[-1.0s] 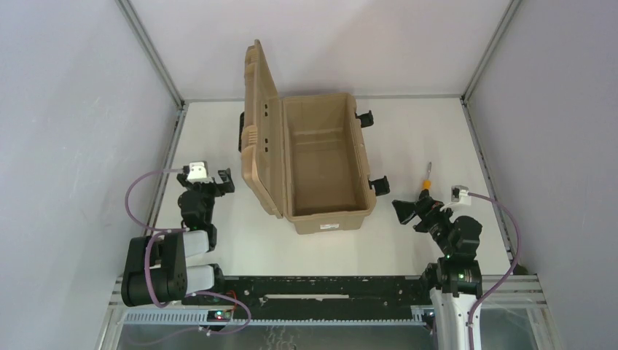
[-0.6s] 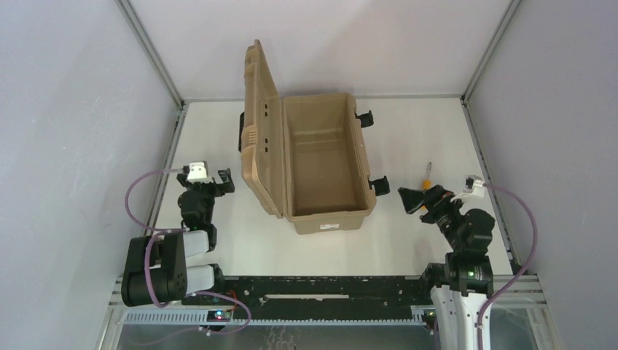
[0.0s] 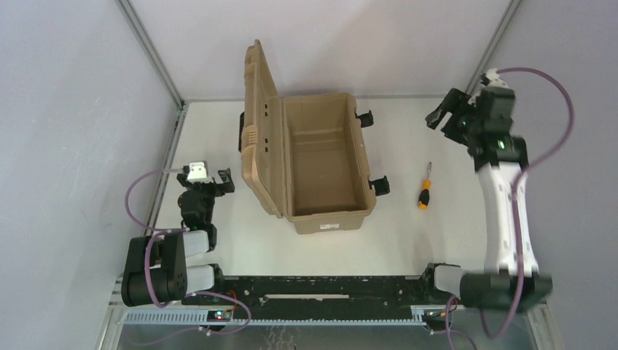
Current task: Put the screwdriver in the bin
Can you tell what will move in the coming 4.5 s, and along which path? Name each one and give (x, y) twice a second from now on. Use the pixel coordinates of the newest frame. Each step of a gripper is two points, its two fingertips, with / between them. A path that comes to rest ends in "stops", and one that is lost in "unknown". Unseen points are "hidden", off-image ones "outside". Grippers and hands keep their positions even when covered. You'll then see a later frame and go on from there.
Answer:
screwdriver with orange and black handle: (426, 187) (426, 186) (429, 183) (414, 144) (353, 156) (324, 167) (329, 170) stops
right gripper: (428, 125)/(445, 135) (417, 177)/(437, 185) (426, 183)/(433, 185) (411, 142)/(418, 144) (349, 155)/(357, 153) (317, 168)/(329, 164) (318, 172)/(345, 166) (358, 144)/(382, 144) (393, 169)/(413, 174) (399, 204)/(416, 213)

